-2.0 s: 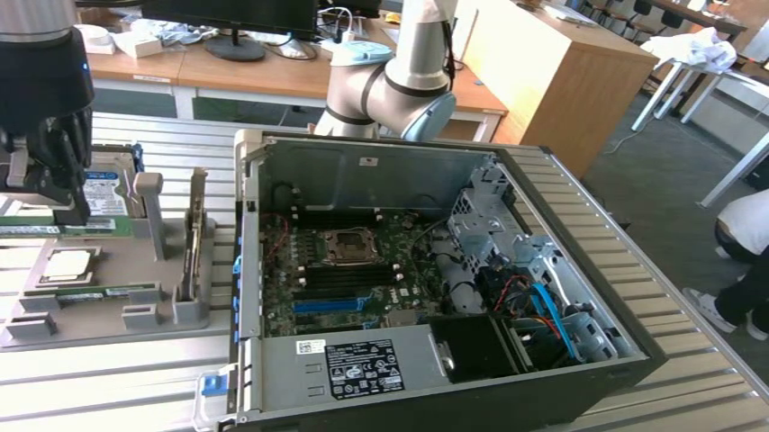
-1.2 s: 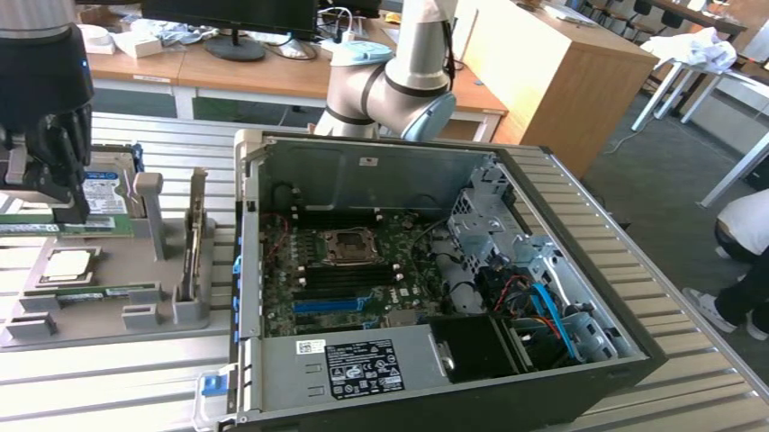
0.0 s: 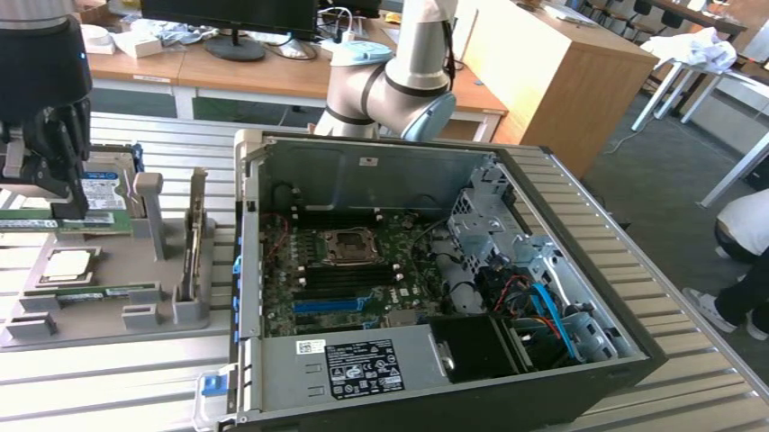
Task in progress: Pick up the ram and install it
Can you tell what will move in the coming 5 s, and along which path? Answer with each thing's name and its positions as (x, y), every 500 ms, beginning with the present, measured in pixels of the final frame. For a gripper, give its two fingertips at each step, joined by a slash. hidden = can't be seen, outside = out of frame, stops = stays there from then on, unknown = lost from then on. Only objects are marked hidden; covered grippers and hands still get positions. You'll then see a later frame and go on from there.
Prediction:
green RAM stick: (50, 221) (50, 219) (49, 217) (48, 215) (47, 213) (45, 209) (44, 205) (43, 201) (42, 198) stops
black robot gripper: (70, 218)/(72, 214) (70, 216)/(72, 211) (69, 214)/(72, 209) (69, 212)/(71, 208) (69, 210)/(71, 206) (68, 207)/(70, 202) (67, 202)/(69, 197) (66, 198)/(69, 193) (66, 195)/(68, 190) stops

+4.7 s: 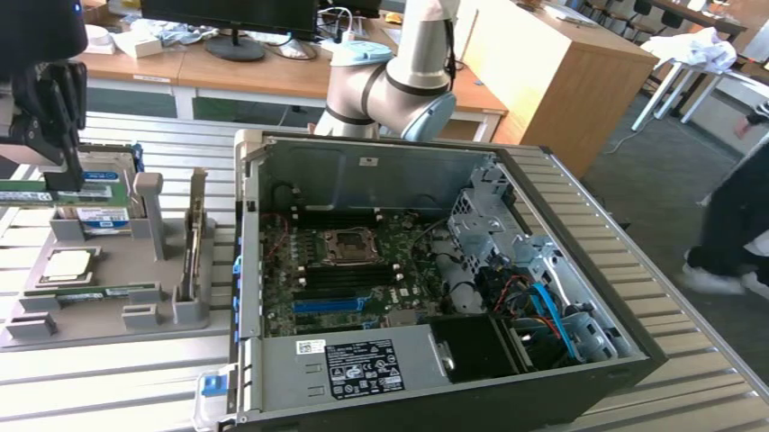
green RAM stick: (41, 194) (40, 192) (39, 189) (38, 186) (37, 184) (36, 180) (35, 177) (35, 174) (34, 171) (42, 170) (52, 170)
black robot gripper: (65, 191)/(67, 186) (64, 188)/(67, 183) (64, 185)/(66, 181) (63, 183)/(66, 178) (63, 180)/(65, 175) (63, 177)/(65, 172) (63, 174)/(65, 169) (63, 171)/(65, 166) (63, 167)/(65, 163) (71, 167)/(73, 162) (81, 167)/(84, 163)

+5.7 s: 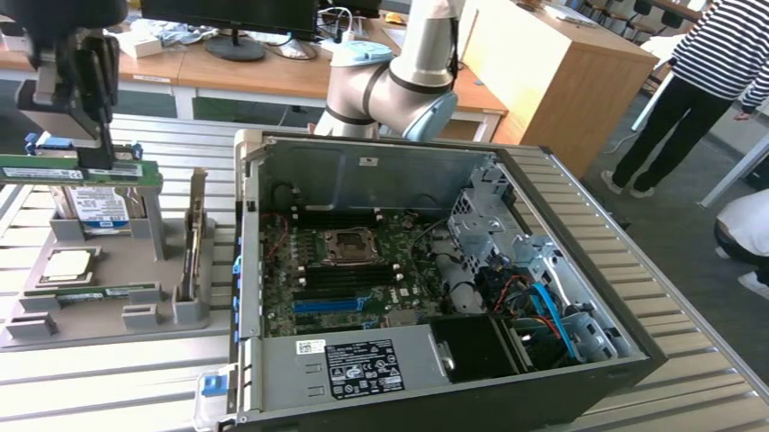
green RAM stick: (66, 170) (73, 171) (79, 171) (86, 171) (93, 172) (102, 172) (113, 172) (124, 172) (136, 173) (146, 173) (156, 173)
black robot gripper: (96, 168)/(99, 163) (103, 168)/(105, 164) (109, 169)/(112, 164) (116, 169)/(118, 164) (123, 169)/(126, 164) (132, 169)/(135, 164) (143, 170)/(146, 165) (154, 170)/(156, 166) (166, 170)/(167, 166) (175, 171)/(176, 167) (184, 172)/(186, 167)

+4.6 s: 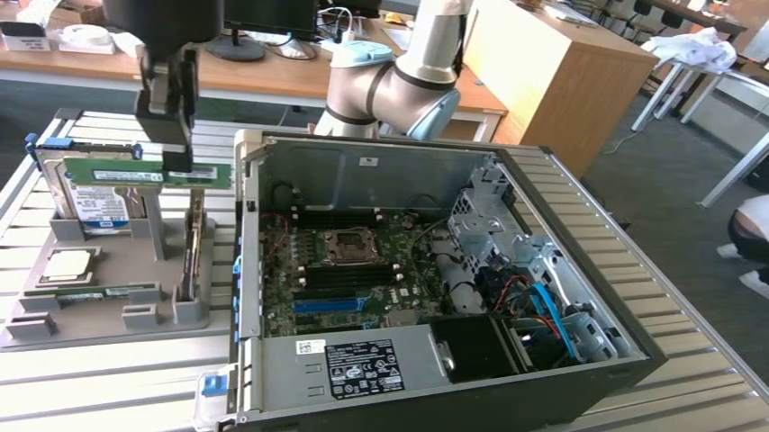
green RAM stick: (148, 173) (158, 174) (165, 174) (170, 174) (176, 175) (181, 175) (191, 176) (206, 176) (220, 177) (235, 178) (248, 178)
black robot gripper: (177, 172)/(178, 167) (186, 172)/(188, 167) (194, 172)/(195, 167) (199, 172)/(200, 167) (204, 172)/(205, 168) (208, 173)/(210, 168) (219, 173)/(220, 168) (233, 174)/(235, 169) (248, 175)/(249, 170) (262, 175)/(264, 171) (276, 176)/(277, 171)

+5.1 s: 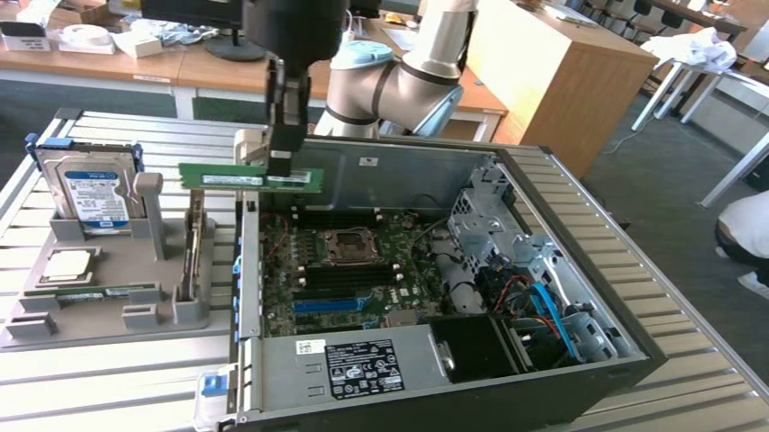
green RAM stick: (251, 178) (264, 179) (276, 179) (285, 179) (292, 179) (298, 180) (305, 180) (312, 180) (321, 180) (328, 181) (335, 181)
black robot gripper: (279, 176)/(280, 172) (292, 176)/(293, 172) (304, 177)/(305, 172) (311, 178)/(312, 173) (319, 178)/(319, 173) (326, 178)/(326, 173) (333, 178)/(333, 173) (339, 179)/(339, 174) (349, 179)/(349, 174) (355, 179)/(355, 174) (363, 179)/(363, 174)

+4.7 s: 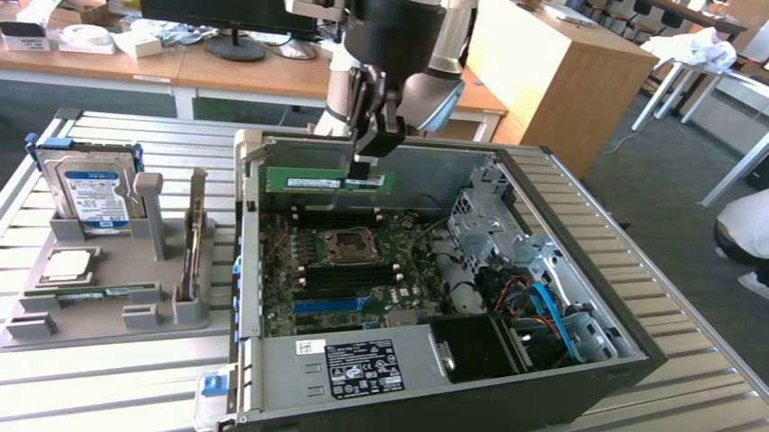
green RAM stick: (330, 181) (338, 181) (346, 182) (353, 182) (361, 182) (367, 182) (371, 182) (376, 182) (375, 180) stops
black robot gripper: (358, 179)/(358, 174) (366, 179)/(366, 174) (373, 179)/(373, 175) (381, 180)/(381, 175) (389, 180)/(389, 175) (394, 180)/(394, 175) (399, 181)/(399, 176) (404, 181)/(404, 176) (403, 178)/(403, 174) stops

